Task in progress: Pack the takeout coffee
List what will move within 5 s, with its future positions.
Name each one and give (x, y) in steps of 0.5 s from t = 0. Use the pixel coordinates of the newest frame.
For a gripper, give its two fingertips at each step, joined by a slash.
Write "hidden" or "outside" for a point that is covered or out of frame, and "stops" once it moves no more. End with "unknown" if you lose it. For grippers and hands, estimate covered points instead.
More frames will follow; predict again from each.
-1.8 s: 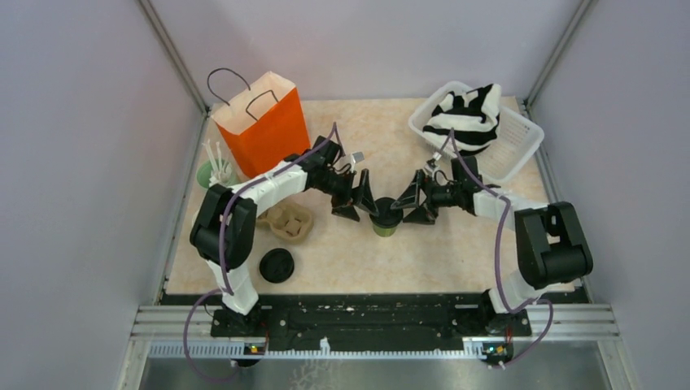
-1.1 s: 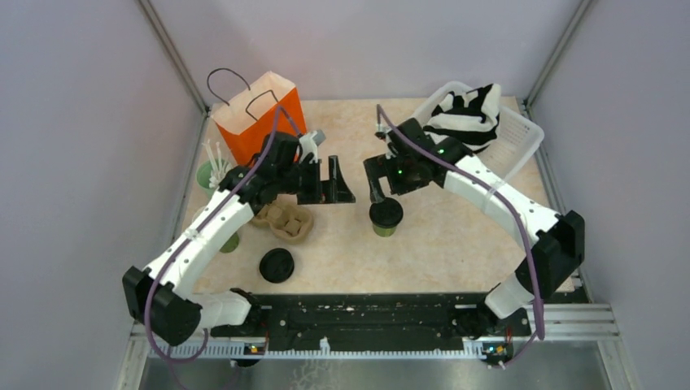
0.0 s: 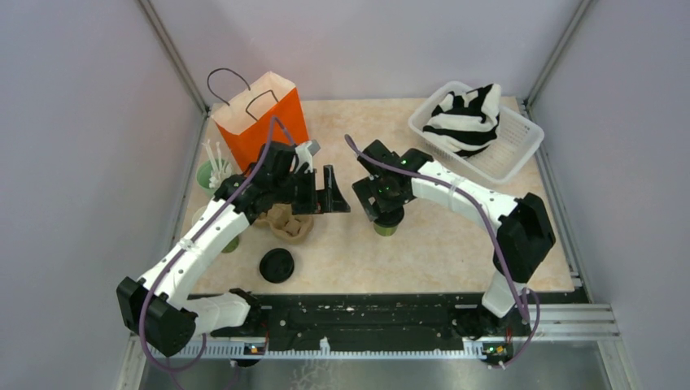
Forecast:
green coffee cup with black lid: (385, 218) (385, 218) (395, 213) (431, 202) (464, 198) (466, 195) stops
robot's left gripper: (324, 210)/(349, 208) (323, 211)/(348, 209) (322, 213)/(348, 211) (322, 214)/(348, 213) (322, 213)/(347, 213) (320, 201)/(347, 201) (320, 186)/(348, 185) (269, 107)/(305, 102) (233, 100)/(267, 89) (243, 107)/(273, 101) (252, 107)/(276, 104)
robot's right gripper: (373, 217)/(400, 204) (375, 215)/(399, 204) (379, 211)/(403, 202) (422, 194)/(448, 192) (458, 186)/(487, 191) (461, 191)/(494, 194) (456, 187)/(490, 189) (440, 186)/(470, 189) (433, 186)/(462, 190) (428, 183)/(456, 188) (424, 172)/(451, 178)

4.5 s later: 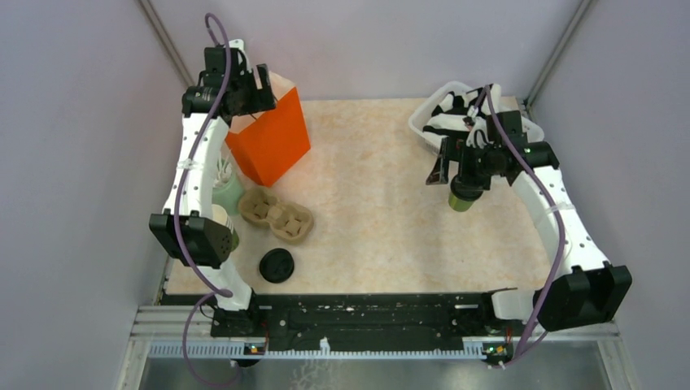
robot's left gripper: (244, 107)/(272, 101) (252, 107)/(276, 103) (250, 114)/(280, 104) (231, 125)/(264, 112) (217, 132)/(251, 116) (225, 133)/(261, 120) (229, 135)/(264, 122) stops
robot's right gripper: (428, 181)/(456, 186) (424, 171)/(451, 177) (355, 181)/(381, 174) (309, 205)/(332, 196) (305, 210)/(318, 203) (301, 216)/(311, 209) (306, 212)/(309, 210) (306, 211)/(309, 208) (307, 210)/(307, 210) (304, 212)/(304, 212) (309, 209)/(309, 209)

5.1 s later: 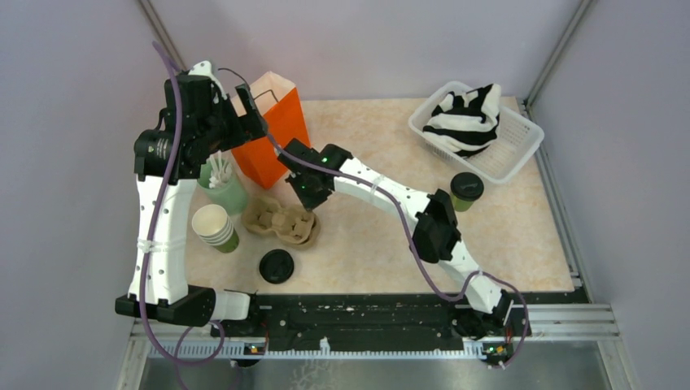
brown pulp cup carrier: (278, 220) (283, 220) (282, 220) (281, 221) (281, 221) (281, 221) (281, 221) (279, 217) (280, 210) (334, 188) (380, 147)
robot's left gripper: (231, 136)/(266, 124) (231, 138)/(267, 125) (232, 139)/(267, 126) (232, 139)/(267, 126) (229, 138)/(265, 125) (230, 138)/(265, 125) (230, 138)/(265, 125) (230, 138)/(265, 125) (221, 129)/(258, 115) (212, 119)/(249, 103) (243, 111)/(276, 108)
robot's right gripper: (310, 209)/(310, 209) (317, 215)/(317, 215) (314, 217)/(320, 216) (298, 219)/(314, 207) (283, 243)/(296, 228) (286, 250)/(295, 238) (287, 246)/(291, 240) (285, 239)/(288, 235) (287, 232)/(290, 229) (319, 204)/(321, 202) (396, 169)/(399, 167)

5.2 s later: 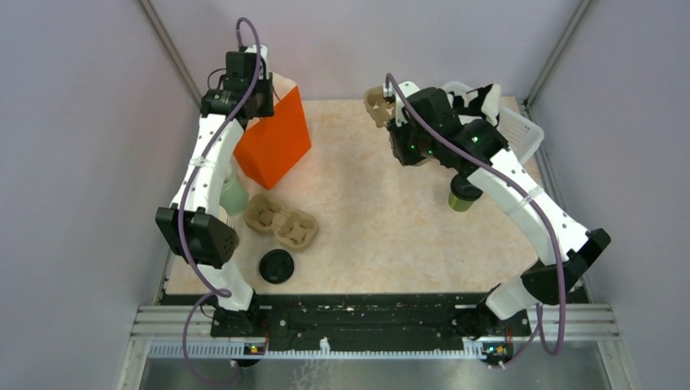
orange paper bag: (266, 130) (320, 158) (349, 163) (371, 187) (381, 202) stops
brown pulp cup carrier: (397, 126) (413, 123) (429, 110) (432, 97) (416, 114) (396, 130) (386, 131) (383, 127) (378, 121) (377, 124) (385, 126)
robot's left gripper: (258, 106)/(269, 107) (345, 116)/(345, 116) (375, 135)/(375, 135) (369, 159)/(372, 163) (338, 125)/(368, 134) (331, 113)/(348, 102) (341, 118)/(345, 114) (339, 118)/(339, 118) (330, 112)/(330, 112) (327, 115)/(327, 115) (321, 123)/(328, 115)
robot's right gripper: (396, 152)/(399, 150) (417, 152)/(420, 151) (426, 141)/(429, 140) (433, 124)/(437, 122) (426, 155)/(428, 153) (416, 160)/(417, 157) (407, 160)/(408, 158) (404, 165)/(430, 137) (427, 116)/(443, 124) (422, 125)/(423, 130) (425, 131)/(425, 131)

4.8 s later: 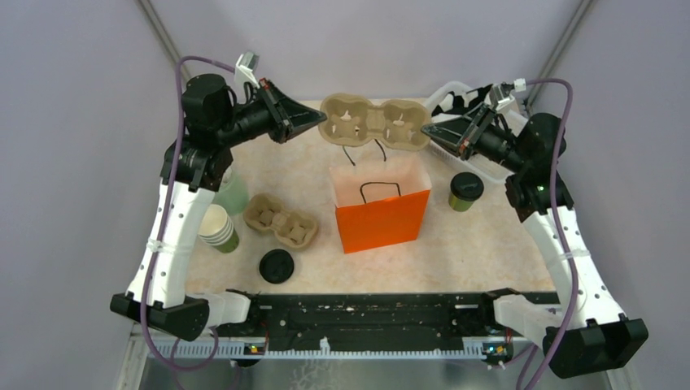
orange paper bag: (381, 204) (381, 204) (381, 204) (381, 204) (381, 204) (380, 203) (380, 202) (382, 201) (383, 201) (386, 186) (387, 191)
brown pulp cup carrier: (375, 122) (405, 135) (423, 160) (413, 166) (393, 173) (376, 178) (373, 182) hidden hidden (385, 195) hidden
robot's left gripper: (325, 114)/(325, 114) (304, 155)/(322, 143) (324, 184)/(332, 180) (325, 187)/(331, 184) (335, 189)/(339, 188) (338, 189)/(341, 188) (338, 189)/(340, 188) (336, 189)/(340, 187) (333, 190)/(342, 187) (344, 180)/(344, 180) (335, 172)/(344, 169)
robot's right gripper: (423, 128)/(423, 128) (448, 133)/(448, 133) (465, 150)/(465, 150) (448, 154)/(448, 154) (429, 155)/(429, 155) (402, 162)/(402, 162) (395, 169)/(395, 169) (401, 155)/(428, 154) (422, 173)/(452, 171) (421, 165)/(421, 165) (416, 168)/(431, 168)

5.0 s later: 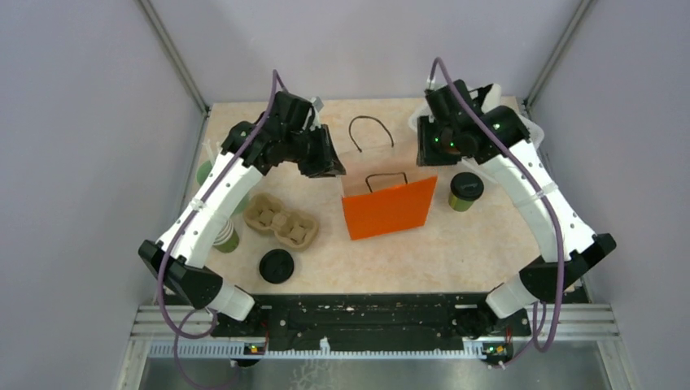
green coffee cup with black lid: (465, 192) (465, 192) (465, 192) (465, 192) (465, 192) (465, 192) (466, 187) (471, 167) (466, 153) (464, 144) (443, 144)
orange paper bag: (387, 191) (380, 196) (379, 197) (379, 197) (379, 197) (379, 197) (379, 197) (379, 197) (379, 197) (378, 188) (377, 168)
robot's left gripper: (338, 172)/(344, 170) (315, 176)/(341, 171) (312, 180)/(341, 175) (313, 183)/(341, 177) (313, 183)/(341, 178) (315, 184)/(343, 178) (317, 185)/(343, 179) (321, 177)/(340, 175) (331, 180)/(339, 180) (338, 156)/(338, 156) (353, 112)/(353, 112)
robot's right gripper: (418, 161)/(428, 161) (461, 154)/(497, 160) (456, 182)/(489, 186) (455, 181)/(483, 183) (455, 182)/(483, 183) (455, 182)/(482, 183) (458, 180)/(483, 181) (469, 158)/(496, 160) (467, 151)/(493, 150) (471, 144)/(499, 141) (464, 133)/(491, 129)

